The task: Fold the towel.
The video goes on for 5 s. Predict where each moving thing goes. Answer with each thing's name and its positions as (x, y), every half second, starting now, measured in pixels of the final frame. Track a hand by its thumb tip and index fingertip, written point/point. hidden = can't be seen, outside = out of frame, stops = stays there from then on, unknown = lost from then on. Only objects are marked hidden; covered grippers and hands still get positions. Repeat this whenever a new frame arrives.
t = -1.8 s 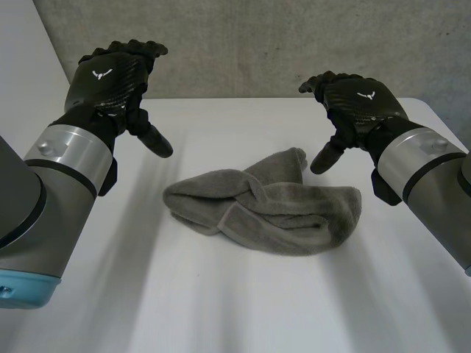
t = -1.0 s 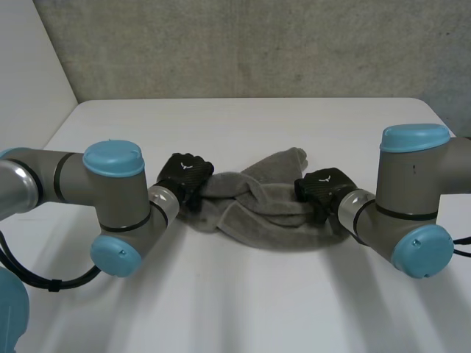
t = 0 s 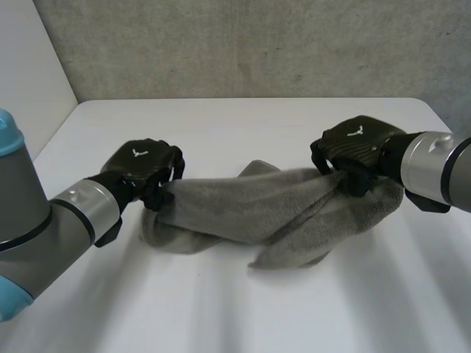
gray towel: (274, 212) (227, 51) (228, 168) (224, 212) (224, 214) (226, 214) (234, 211) (244, 208) (254, 204) (260, 203) (259, 209)
left robot hand: (169, 200)/(177, 182) outside (179, 242)/(187, 223) (194, 266)/(211, 223) (175, 275)/(194, 223) (148, 278)/(165, 222) (155, 277)/(173, 224) (167, 270)/(184, 226) (164, 242)/(172, 222) (157, 214)/(163, 199) (152, 216)/(159, 201)
right robot hand: (349, 188)/(326, 173) outside (303, 219)/(282, 195) (320, 226)/(283, 191) (332, 221)/(300, 194) (341, 213)/(322, 199) (353, 192)/(336, 182) (365, 173)/(349, 164) (372, 176)/(358, 165) (369, 183)/(351, 167) (374, 213)/(344, 176)

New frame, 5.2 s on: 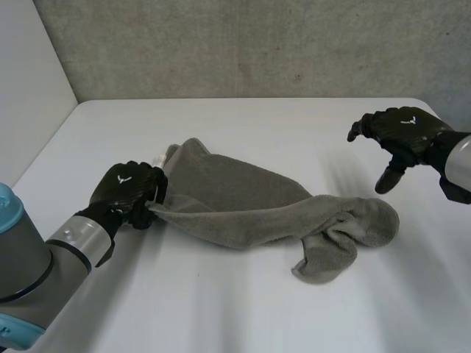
gray towel: (259, 209) (259, 209) (259, 209) (250, 127) (248, 138) (247, 173) (257, 177) (273, 162) (281, 167) (276, 204) (282, 192)
left robot hand: (152, 217)/(160, 203) (153, 221)/(160, 207) (149, 217)/(158, 202) (122, 84)/(129, 64) (124, 114)/(131, 95) (134, 184)/(142, 167) (134, 199)/(140, 183) (125, 176)/(131, 162) (132, 166)/(138, 151) (160, 172)/(167, 156) (176, 162)/(185, 145)
right robot hand: (380, 190)/(350, 139) (352, 222)/(322, 193) (345, 216)/(327, 204) (356, 73)/(341, 55) (358, 119)/(337, 93) (358, 213)/(329, 176) (381, 210)/(354, 176) (420, 143)/(401, 119) (432, 126)/(415, 107) (402, 184)/(381, 164) (399, 170)/(383, 149)

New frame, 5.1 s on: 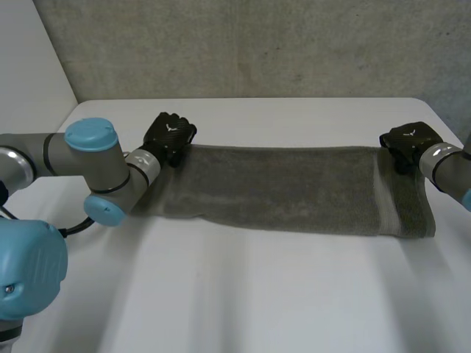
gray towel: (283, 190) (278, 198) (284, 197) (288, 196) (275, 198) (266, 202) (269, 205) stops
left robot hand: (179, 160)/(188, 143) (169, 179)/(195, 116) (148, 201)/(172, 128) (149, 213)/(170, 138) (150, 212)/(170, 137) (156, 212)/(177, 136) (166, 209)/(186, 131) (171, 214)/(190, 134) (171, 212)/(189, 131) (170, 206)/(186, 125) (171, 211)/(187, 130)
right robot hand: (398, 168)/(383, 146) (405, 191)/(382, 139) (414, 216)/(392, 174) (361, 198)/(343, 178) (277, 182)/(253, 157) (300, 204)/(270, 167) (297, 199)/(267, 163) (344, 237)/(323, 202) (306, 220)/(287, 193) (256, 199)/(234, 165) (320, 220)/(300, 183)

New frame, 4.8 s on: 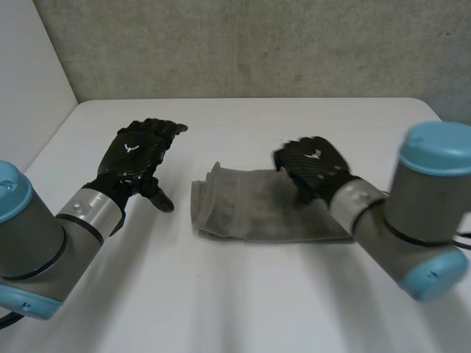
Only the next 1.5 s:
gray towel: (272, 204) (272, 204) (257, 205) (243, 206)
left robot hand: (170, 209)/(185, 128) (173, 215)/(189, 134) (186, 205)/(202, 124) (200, 195)/(214, 114)
right robot hand: (298, 205)/(277, 164) (352, 241)/(334, 212) (314, 228)/(290, 182) (275, 214)/(245, 153)

